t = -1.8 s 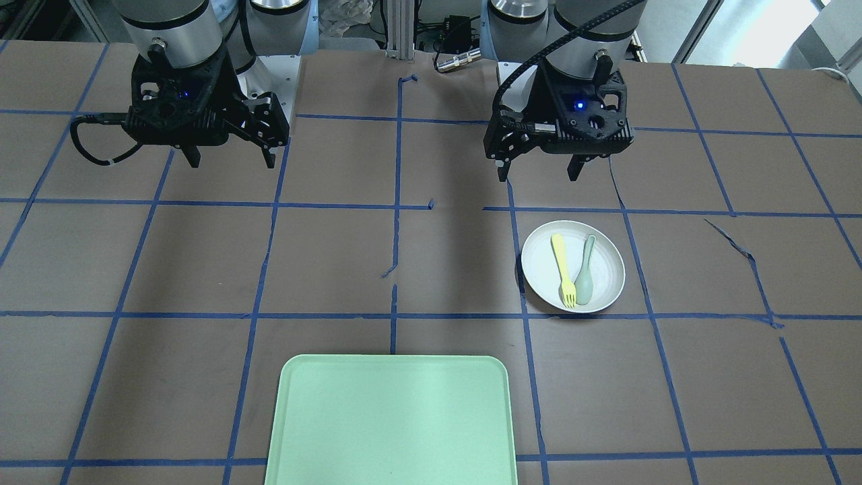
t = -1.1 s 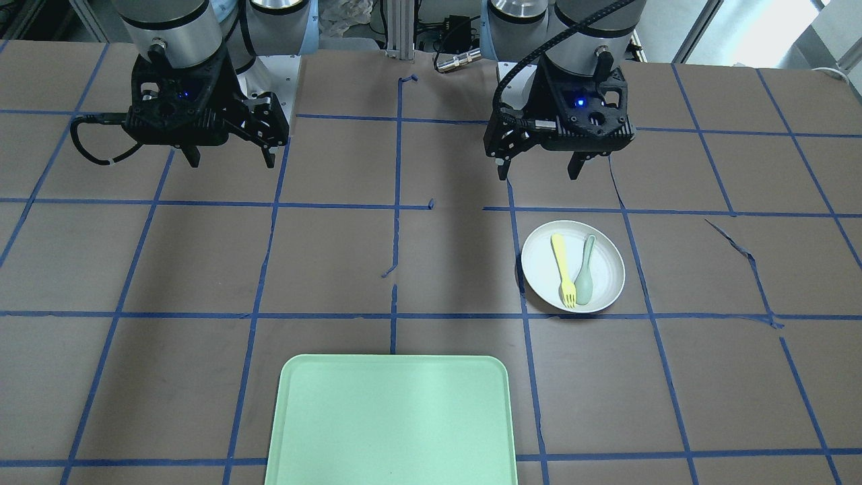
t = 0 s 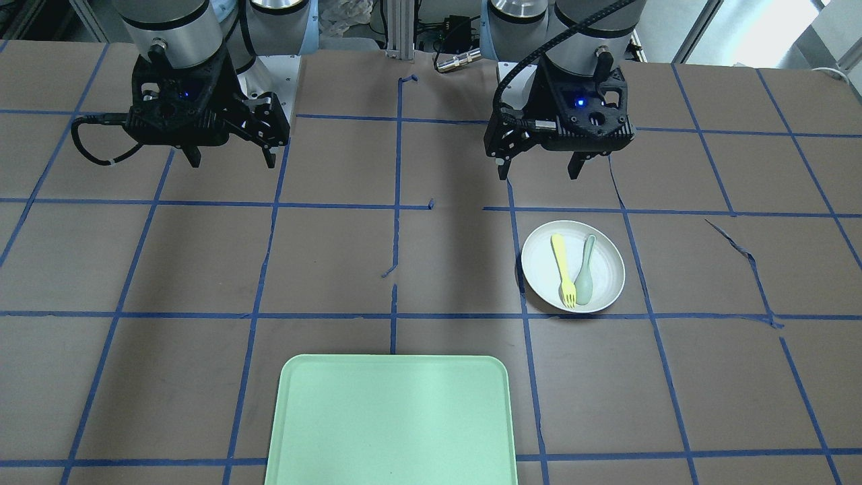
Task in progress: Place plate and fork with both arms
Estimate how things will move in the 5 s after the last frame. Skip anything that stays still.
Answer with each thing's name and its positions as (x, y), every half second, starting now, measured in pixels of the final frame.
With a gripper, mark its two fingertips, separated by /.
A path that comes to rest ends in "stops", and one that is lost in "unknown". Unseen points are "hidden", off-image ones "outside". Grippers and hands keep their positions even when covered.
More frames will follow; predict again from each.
white round plate: (572, 267) (572, 267) (572, 267) (572, 267) (572, 267) (572, 267) (573, 269) (574, 270) (550, 296) (512, 337) (474, 379)
yellow plastic fork: (563, 271) (563, 271) (563, 271) (563, 271) (563, 271) (563, 271) (564, 273) (565, 275) (542, 301) (505, 341) (467, 382)
pale green spoon: (585, 272) (585, 272) (585, 272) (585, 272) (585, 272) (585, 272) (586, 273) (587, 273) (565, 299) (529, 339) (492, 380)
robot's left gripper: (568, 176)/(504, 176) (568, 176)/(504, 176) (592, 193)/(530, 194) (654, 242)/(604, 247) (641, 273)/(605, 275) (632, 282)/(601, 282) (627, 277)/(611, 277) (616, 273)/(611, 272) (614, 276)/(612, 276) (601, 305)/(599, 305) (543, 368)/(541, 368)

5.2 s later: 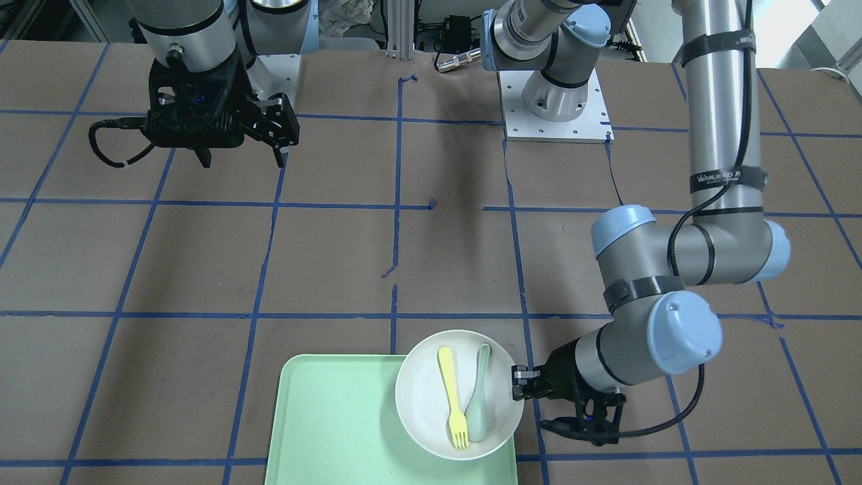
white round plate: (459, 395) (437, 412) (418, 428) stops
yellow plastic fork: (453, 397) (431, 416) (412, 434) stops
pale green spoon: (478, 396) (457, 416) (438, 434) stops
robot's left gripper: (516, 393)/(514, 393) (476, 430)/(474, 430) (487, 427)/(473, 425) (560, 360)/(507, 355) (587, 246)/(525, 244) (564, 179)/(502, 171) (558, 170)/(497, 161) stops
robot's right gripper: (280, 162)/(212, 163) (284, 162)/(216, 163) (285, 163)/(217, 163) (285, 163)/(217, 164) (284, 163)/(215, 164) (284, 169)/(216, 169) (309, 234)/(241, 235) (383, 380)/(316, 381) (410, 425)/(357, 430) (429, 414)/(382, 420) (432, 410)/(394, 416)

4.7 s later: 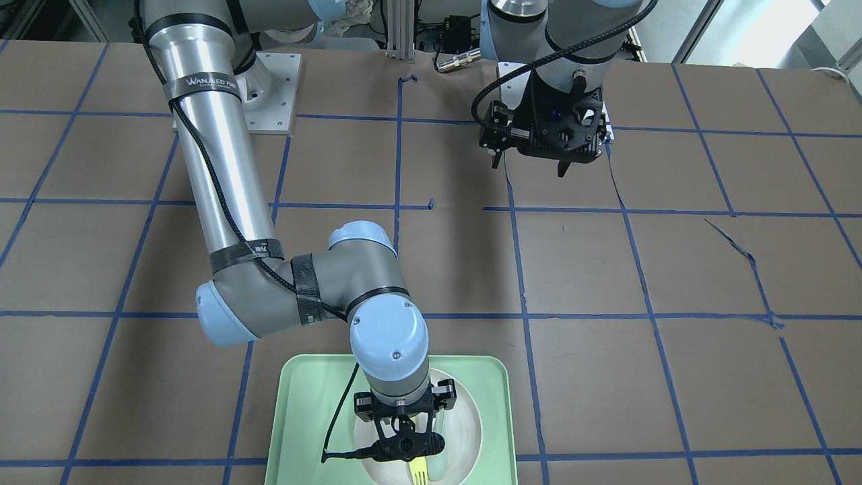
yellow plastic fork: (412, 434) (412, 434) (412, 434) (409, 439) (377, 444) (332, 445) (328, 439) (324, 433) stops
robot's right gripper: (432, 412)/(388, 418) (428, 411)/(398, 416) (420, 413)/(402, 415) (417, 415)/(405, 417) (390, 420)/(376, 422) (337, 420)/(324, 420) (331, 408)/(313, 408) (306, 363)/(243, 361) (246, 234)/(172, 235) (251, 195)/(182, 195) (253, 191)/(184, 190)

